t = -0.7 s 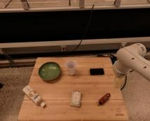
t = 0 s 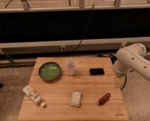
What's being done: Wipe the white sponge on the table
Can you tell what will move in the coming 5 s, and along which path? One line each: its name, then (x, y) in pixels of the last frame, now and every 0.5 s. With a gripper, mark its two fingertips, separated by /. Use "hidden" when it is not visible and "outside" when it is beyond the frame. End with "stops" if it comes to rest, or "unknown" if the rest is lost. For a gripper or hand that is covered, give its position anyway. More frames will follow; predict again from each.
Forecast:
robot's right gripper: (116, 87)/(111, 70) (116, 87)/(111, 70) (114, 88)/(109, 71) (107, 90)/(102, 73) (102, 93)/(95, 76) (98, 95)/(90, 79) (96, 98)/(87, 83) (92, 100)/(82, 86) (88, 103)/(77, 90) (86, 103)/(75, 90) (85, 103)/(74, 91)

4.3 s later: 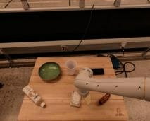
robot's right gripper: (87, 104)/(76, 90) (85, 103)/(74, 91) (85, 103)/(74, 91) (85, 103)/(73, 91) (84, 104)/(73, 92) (84, 104)/(73, 92) (84, 104)/(73, 92) stops

